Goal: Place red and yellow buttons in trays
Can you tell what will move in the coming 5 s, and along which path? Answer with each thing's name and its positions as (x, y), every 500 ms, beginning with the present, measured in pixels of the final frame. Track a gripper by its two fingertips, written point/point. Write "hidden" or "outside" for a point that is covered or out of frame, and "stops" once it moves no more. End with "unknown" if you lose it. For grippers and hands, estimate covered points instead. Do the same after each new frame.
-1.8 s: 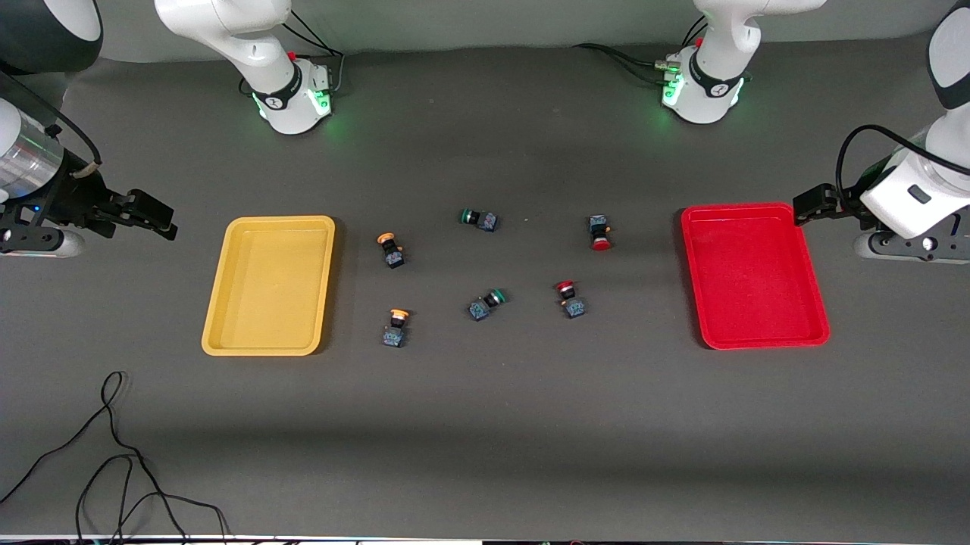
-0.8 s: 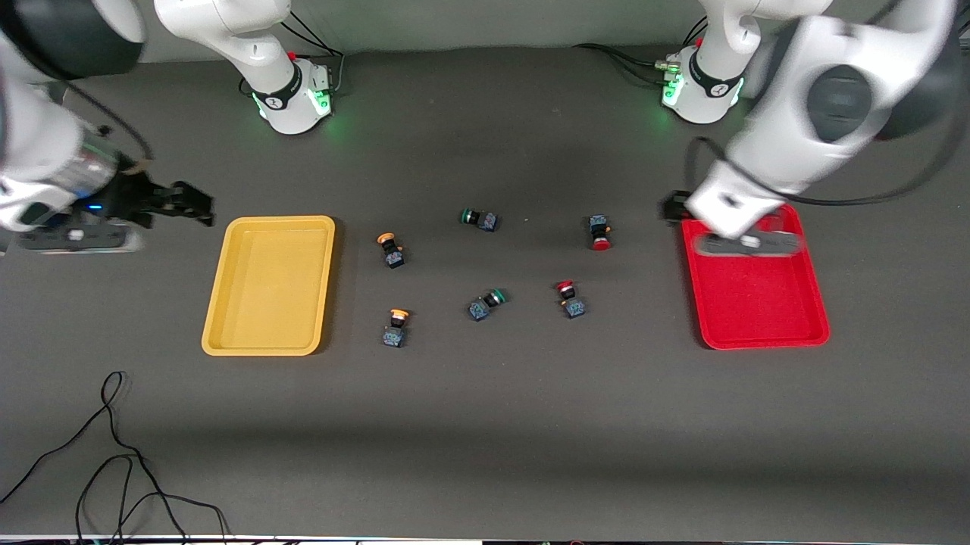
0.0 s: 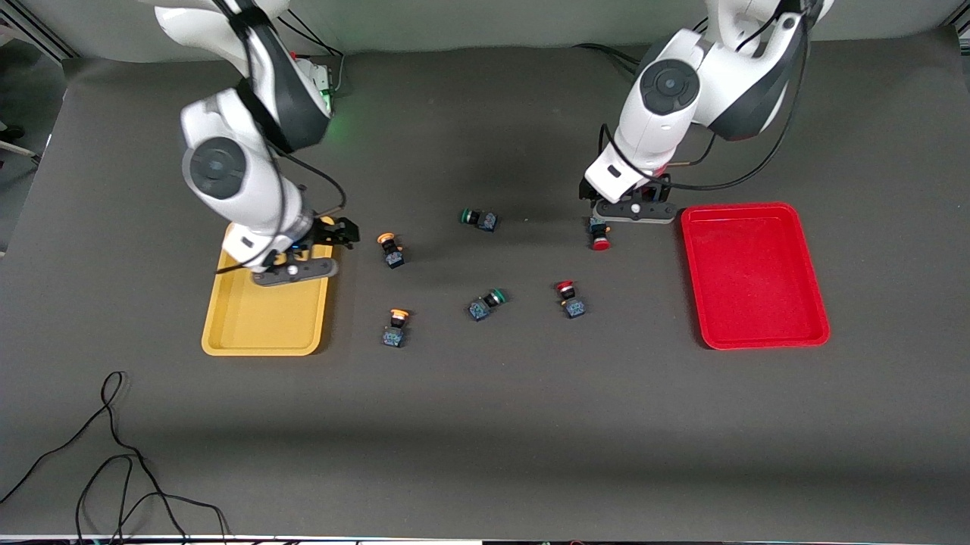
yellow-capped button: (391, 250) (391, 250) (391, 250) (392, 250) (341, 254) (267, 260) (285, 269) hidden hidden (286, 269) (286, 269)
red-capped button: (600, 232) hidden hidden hidden hidden (754, 218) (758, 251) (740, 270) (733, 277) (732, 279) hidden
robot's left gripper: (594, 204)/(640, 206) (581, 229)/(620, 232) (581, 238)/(618, 240) (592, 241)/(605, 241) (614, 228)/(630, 226) (753, 236)/(771, 234) (760, 266)/(775, 264) (729, 278)/(743, 277) (745, 274)/(785, 272) (772, 259)/(824, 257) (639, 268)/(687, 258)
robot's right gripper: (304, 253)/(350, 245) (355, 252)/(394, 244) (372, 259)/(408, 251) (382, 258)/(400, 255) (342, 261)/(360, 259) (259, 267)/(277, 265) (257, 268)/(290, 265) (281, 302)/(321, 298) (367, 324)/(404, 331) (371, 329)/(403, 336) (374, 336)/(390, 339)

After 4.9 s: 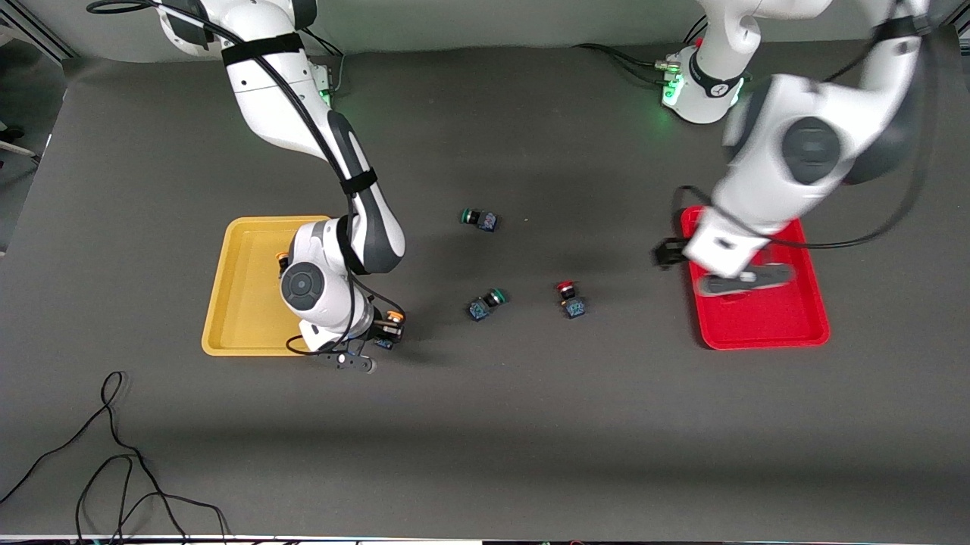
yellow-capped button: (390, 329) (325, 322) (270, 309) stops
red-capped button: (571, 300) (571, 300) hidden hidden hidden hidden hidden (778, 282) stops
robot's left gripper: (665, 266)/(714, 258) (569, 283)/(612, 270) (552, 300)/(589, 287) (555, 296)/(577, 288) (569, 292)/(583, 288) (697, 248)/(715, 246) (817, 259)/(834, 259) (774, 274)/(790, 274) (794, 261)/(839, 262) (858, 222)/(918, 225) (813, 219)/(876, 223)
robot's right gripper: (378, 335)/(394, 338) (304, 329)/(322, 329) (252, 312)/(272, 310) (220, 319)/(259, 313) (146, 299)/(191, 289) (119, 271)/(169, 262) (97, 222)/(150, 212) (108, 220)/(163, 211) (122, 238)/(175, 229) (122, 245)/(175, 237) (111, 240)/(165, 232)

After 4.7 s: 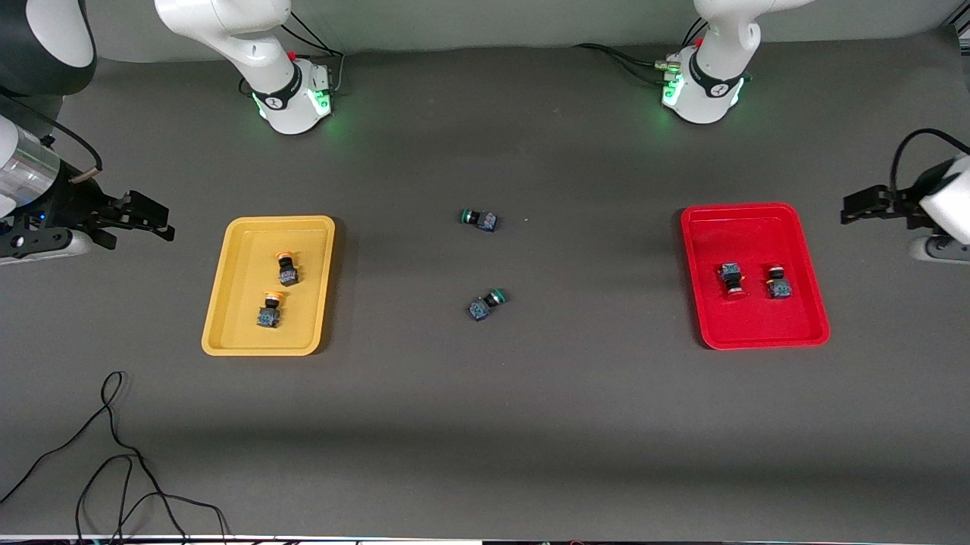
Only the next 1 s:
robot's left gripper: (846, 219)/(908, 223) (808, 217)/(871, 222) (813, 212)/(877, 215)

